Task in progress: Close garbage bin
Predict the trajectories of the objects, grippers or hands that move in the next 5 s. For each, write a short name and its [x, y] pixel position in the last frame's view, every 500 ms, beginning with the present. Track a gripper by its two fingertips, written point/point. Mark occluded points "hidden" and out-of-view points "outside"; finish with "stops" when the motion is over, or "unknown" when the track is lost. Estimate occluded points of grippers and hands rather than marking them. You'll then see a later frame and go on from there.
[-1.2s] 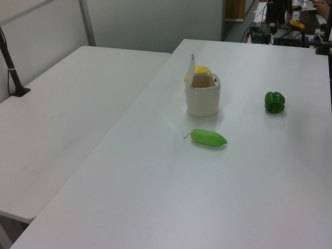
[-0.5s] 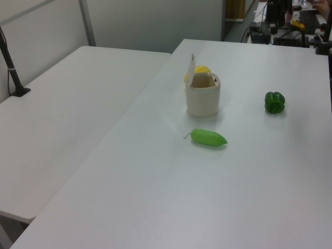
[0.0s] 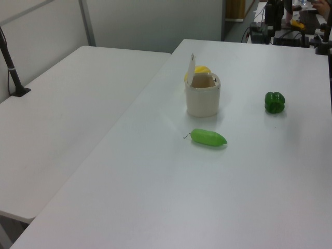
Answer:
white garbage bin lid: [191, 70] [191, 70] [191, 70] [191, 70] [191, 70] [193, 71] [200, 75] [202, 79] stops
gripper: [278, 30]/[272, 37] [260, 34]/[256, 38] [239, 29]/[239, 29] [206, 30]/[205, 30] [185, 41]/[185, 41] [184, 56]/[184, 56] [204, 68]/[204, 68] [212, 72]/[212, 72] [214, 77]/[214, 78] [214, 74]/[214, 74] [242, 46]/[241, 47]

